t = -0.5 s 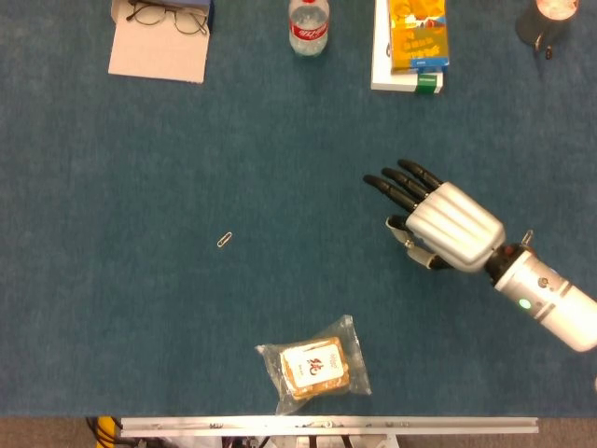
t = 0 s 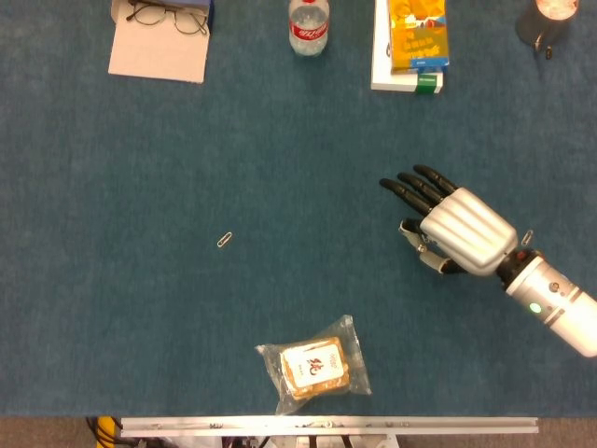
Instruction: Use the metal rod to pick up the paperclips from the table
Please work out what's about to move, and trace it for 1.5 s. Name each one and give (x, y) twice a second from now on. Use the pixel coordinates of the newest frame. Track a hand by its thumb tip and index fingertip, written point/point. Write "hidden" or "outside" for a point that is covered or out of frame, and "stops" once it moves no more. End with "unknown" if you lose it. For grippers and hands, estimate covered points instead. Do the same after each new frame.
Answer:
small metal rod: (415, 234) (424, 230) (445, 217) (467, 203)
silver paperclip: (426, 240) (423, 231) (436, 217) (458, 204)
five-fingered robot hand: (402, 225)/(408, 226) (415, 219)/(420, 220) (438, 206)/(444, 207) (462, 190)/(467, 192)

